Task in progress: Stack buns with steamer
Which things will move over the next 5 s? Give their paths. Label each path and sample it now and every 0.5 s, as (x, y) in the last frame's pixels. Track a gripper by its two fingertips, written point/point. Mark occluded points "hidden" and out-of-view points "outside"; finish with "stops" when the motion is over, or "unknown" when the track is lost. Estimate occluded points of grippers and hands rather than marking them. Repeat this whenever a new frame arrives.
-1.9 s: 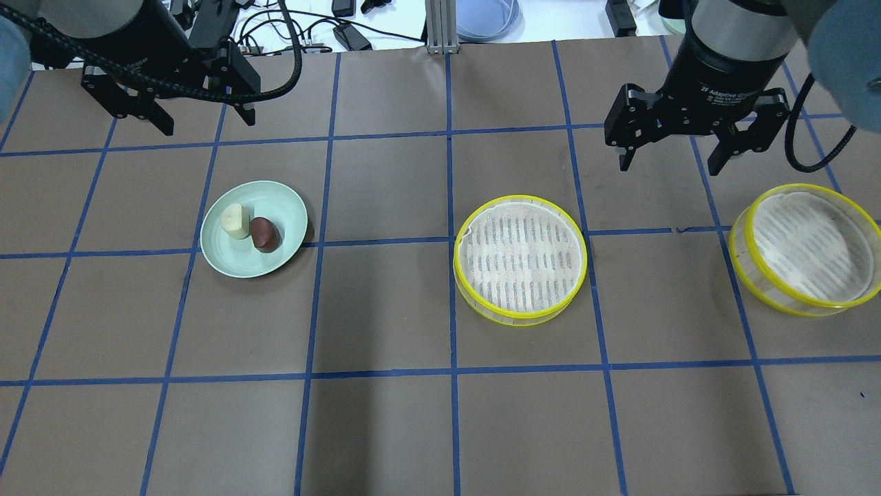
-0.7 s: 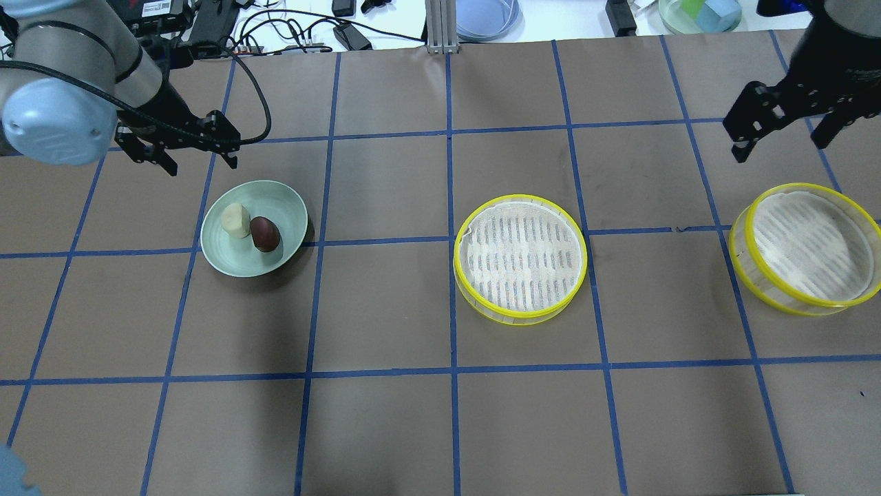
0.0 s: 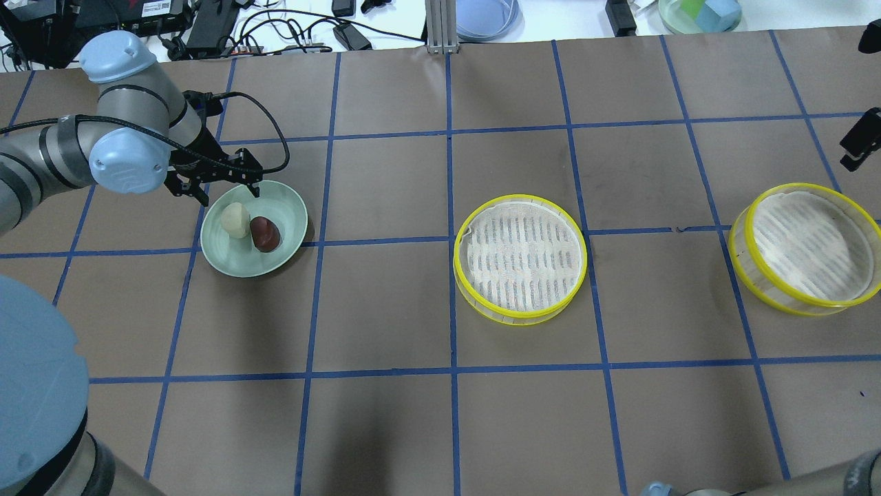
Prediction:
white bun: (235, 220) (235, 220) (235, 220) (242, 213) (251, 204) (260, 195) (352, 200) hidden hidden hidden hidden
yellow-rimmed steamer tray: (807, 249) (807, 249) (807, 249) (812, 247) (819, 245) (825, 242) (823, 222) (780, 205) (768, 198) (738, 195) (669, 194)
robot's left gripper: (210, 203)/(257, 194) (213, 215)/(258, 204) (223, 223)/(261, 213) (237, 222)/(248, 219) (236, 199)/(241, 198) (290, 189)/(295, 187) (403, 205)/(408, 203) (469, 229)/(473, 228) (501, 253)/(506, 251) (487, 258)/(527, 246) (482, 257)/(533, 242)
robot's right gripper: (828, 170)/(879, 149) (836, 203)/(878, 187) (828, 229)/(862, 215) (835, 233)/(852, 227) (846, 236)/(849, 234) (870, 216)/(874, 215) (868, 188)/(873, 186) (843, 179)/(848, 177) (829, 173)/(835, 171) (808, 172)/(814, 170) (727, 175)/(732, 174)

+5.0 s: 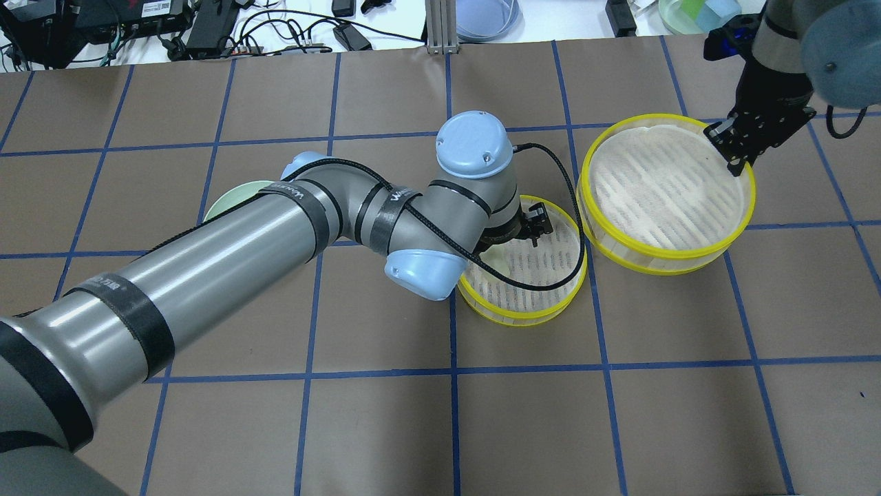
brown bun: hidden hidden (264, 234) (264, 234) (264, 234) (264, 234) (263, 231) (262, 224) (259, 211) (308, 197) (405, 197)
yellow-rimmed steamer tray: (666, 194) (653, 198) (639, 201) (562, 214) (546, 225) (533, 236) (526, 243) stops
robot's left gripper: (482, 257)/(533, 242) (476, 243)/(528, 229) (400, 200)/(453, 191) (301, 185)/(352, 180) (246, 192)/(293, 190) (235, 212)/(281, 208) (246, 234)/(287, 228) (260, 237)/(276, 235) (262, 212)/(267, 211) (305, 192)/(311, 191) (410, 196)/(416, 194)
robot's right gripper: (726, 175)/(732, 174) (706, 181)/(711, 180) (693, 185)/(698, 184) (621, 206)/(626, 205) (581, 224)/(586, 223) (578, 232)/(583, 231) (578, 238)/(583, 237) (576, 239)/(584, 238) (565, 207)/(609, 199) (585, 155)/(654, 147) (609, 128)/(685, 122)

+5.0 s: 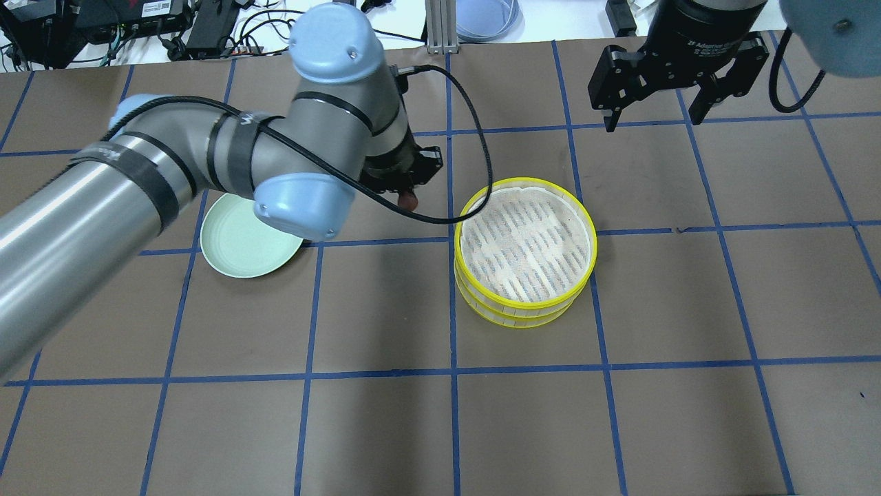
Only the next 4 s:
brown bun: (406, 197) (452, 214) (501, 242) (492, 252) stops
robot's left gripper: (411, 196)/(417, 195) (465, 223)/(471, 221) (479, 245)/(503, 237) (470, 244)/(522, 225) (413, 197)/(472, 185) (291, 167)/(353, 161) (228, 140)/(298, 134) (222, 133)/(294, 126) (220, 134)/(292, 127)
robot's right gripper: (610, 128)/(686, 122) (626, 112)/(700, 109) stops

